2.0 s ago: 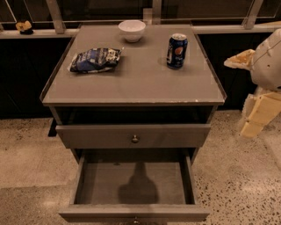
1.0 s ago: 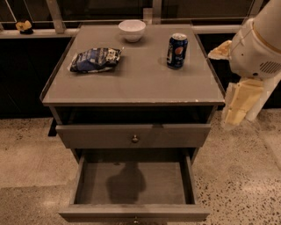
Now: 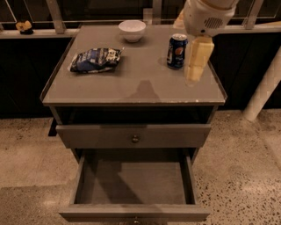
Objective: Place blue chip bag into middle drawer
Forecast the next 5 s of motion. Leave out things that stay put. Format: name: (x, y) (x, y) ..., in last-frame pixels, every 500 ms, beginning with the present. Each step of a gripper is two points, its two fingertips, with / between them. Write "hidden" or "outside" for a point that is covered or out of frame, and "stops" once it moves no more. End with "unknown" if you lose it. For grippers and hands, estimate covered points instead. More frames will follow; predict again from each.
robot gripper: (191, 85)/(174, 25) (168, 79)/(147, 21) (145, 80)/(121, 23) (145, 80)/(121, 24) (143, 79)/(120, 25) (135, 75)/(119, 24) (126, 69)/(112, 22) (124, 72)/(110, 28) (119, 74)/(106, 33) (114, 76)/(103, 37) (115, 80)/(106, 43)

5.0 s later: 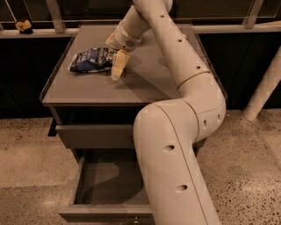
blue chip bag: (95, 60) (95, 60) (94, 61) (92, 62) (91, 63) (92, 65) (93, 67) (93, 66) (93, 64) (95, 55) (100, 53)
robot gripper: (115, 80)/(106, 43) (111, 80)/(104, 43) (108, 81)/(101, 45) (105, 82)/(98, 49) (103, 81)/(97, 53) (103, 81)/(98, 57) (103, 81)/(98, 59) (102, 79)/(98, 60) (101, 74)/(97, 61) (103, 61)/(100, 50) (108, 58)/(104, 48)

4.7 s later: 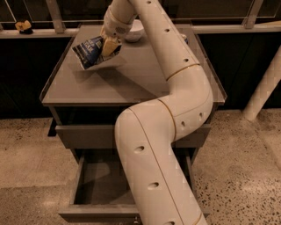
blue chip bag: (96, 51) (102, 53) (99, 57) (97, 55) (98, 58) (96, 60) (91, 56) (86, 51) (80, 46) (76, 45) (72, 44)
robot gripper: (104, 57)/(101, 47) (110, 59)/(106, 49) (106, 62)/(104, 52) (105, 61)/(102, 51) (105, 64)/(103, 55) (103, 66)/(101, 58) (98, 63)/(96, 54) (93, 58)/(92, 50) (86, 54)/(86, 46) (81, 53)/(83, 45) (76, 51)/(79, 44)

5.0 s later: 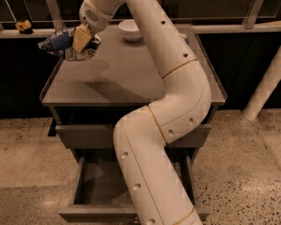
blue chip bag: (72, 44) (68, 44) (65, 45) (61, 46) (55, 50) (70, 34) (85, 18) (95, 14) (88, 12) (79, 10) (77, 7)
robot gripper: (76, 51)/(79, 44) (73, 52)/(77, 45) (70, 52)/(74, 45) (66, 53)/(71, 46) (60, 56)/(66, 49) (74, 41)/(80, 33) (88, 25)/(95, 18) (96, 19)/(103, 12) (88, 16)/(96, 10) (78, 11)/(87, 5) (74, 4)/(83, 1)

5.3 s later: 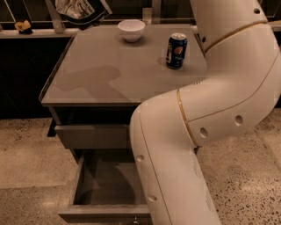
blue chip bag: (79, 6) (101, 2) (128, 3) (148, 4) (150, 4) (149, 11) (140, 15) (123, 20) (116, 19) stops
robot gripper: (75, 0)/(84, 0) (94, 0)/(104, 0) (121, 0)/(132, 0) (140, 0)/(151, 0) (141, 0)/(153, 0) (141, 2)/(153, 1) (133, 9)/(146, 2) (110, 14)/(127, 7) (100, 10)/(118, 3) stops

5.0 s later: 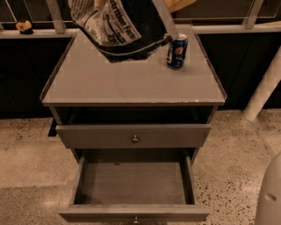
blue chip bag: (116, 19) (116, 19) (116, 19) (116, 19) (116, 19) (113, 17) (101, 11) (93, 17) (80, 34) (72, 47) (72, 49)
robot gripper: (100, 10)/(117, 3) (101, 10)/(118, 3) (101, 10)/(118, 3) (101, 10)/(118, 3) (101, 10)/(118, 3) (97, 7)/(114, 2) (87, 0)/(102, 0) (78, 9)/(93, 8) (70, 36)/(87, 31) (66, 55)/(82, 48) (67, 58)/(83, 51)

